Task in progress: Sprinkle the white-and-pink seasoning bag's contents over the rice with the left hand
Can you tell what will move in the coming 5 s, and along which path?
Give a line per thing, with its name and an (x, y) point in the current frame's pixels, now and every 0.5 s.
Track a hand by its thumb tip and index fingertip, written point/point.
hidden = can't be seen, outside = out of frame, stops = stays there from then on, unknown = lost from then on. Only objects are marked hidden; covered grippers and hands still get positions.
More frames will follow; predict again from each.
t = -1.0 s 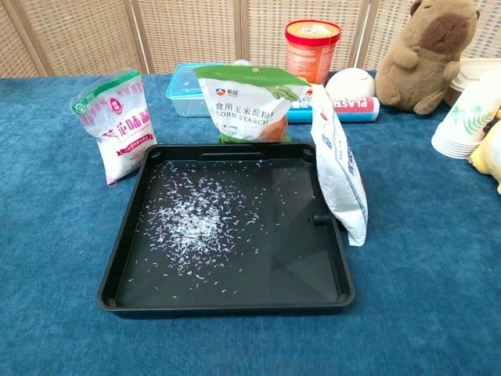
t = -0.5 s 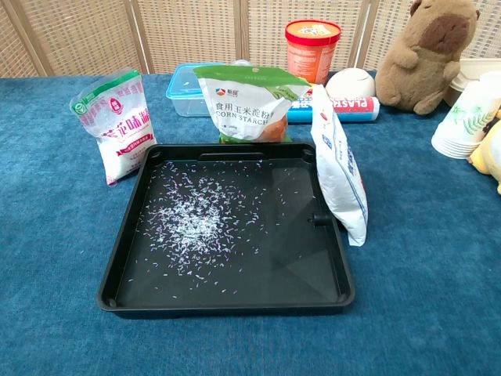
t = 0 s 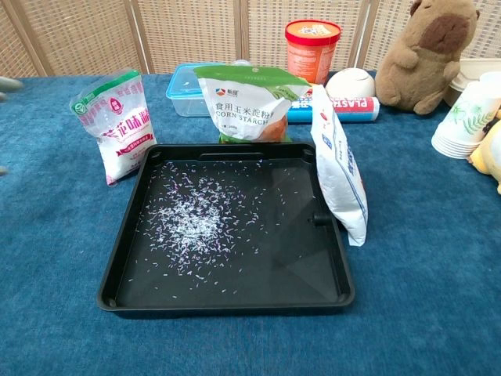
white-and-pink seasoning bag: (119, 127) (119, 127) (119, 127) (121, 127) (124, 128) (106, 123) (81, 106) (69, 132) (90, 145) (98, 151) (102, 153)
five-fingered robot hand: (7, 171)/(22, 85) (66, 161)/(68, 91) (117, 156)/(107, 95) (141, 147)/(127, 99) (151, 135)/(130, 102) (130, 122)/(113, 96) (107, 108)/(92, 85) (67, 155)/(103, 112) (106, 174)/(132, 150) (111, 164)/(142, 165) (109, 169)/(138, 177)

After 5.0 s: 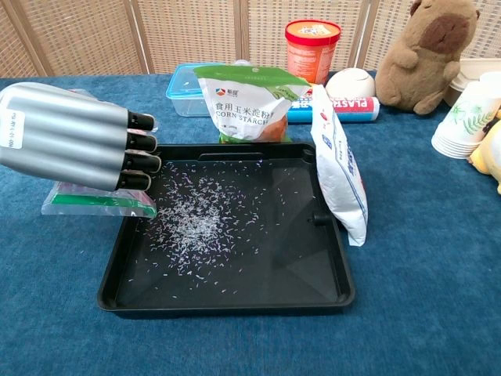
white-and-pink seasoning bag: (102, 153) (111, 139) (111, 130) (110, 117) (124, 117) (134, 114) (128, 118) (117, 85) (76, 106) (71, 133) (85, 164)
five-fingered robot hand: (109, 169)/(138, 177) (121, 157)/(145, 166) (119, 147)/(143, 157) (118, 132)/(143, 144) (135, 132)/(160, 140) (144, 130)/(170, 143) (139, 132)/(164, 140) (129, 112)/(160, 75) (96, 122)/(104, 82) (99, 135)/(87, 98) (110, 161)/(110, 78)

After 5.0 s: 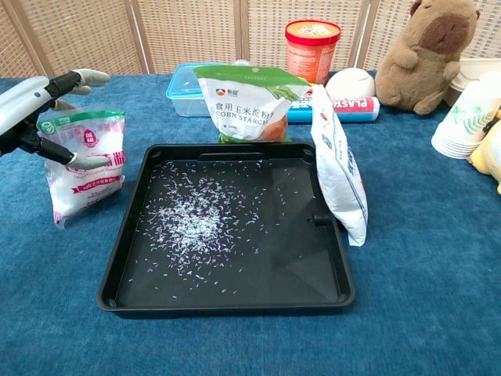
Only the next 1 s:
white-and-pink seasoning bag: (85, 164) (93, 172) (103, 197)
five-fingered robot hand: (110, 161)/(110, 78) (90, 154)/(92, 77) outside

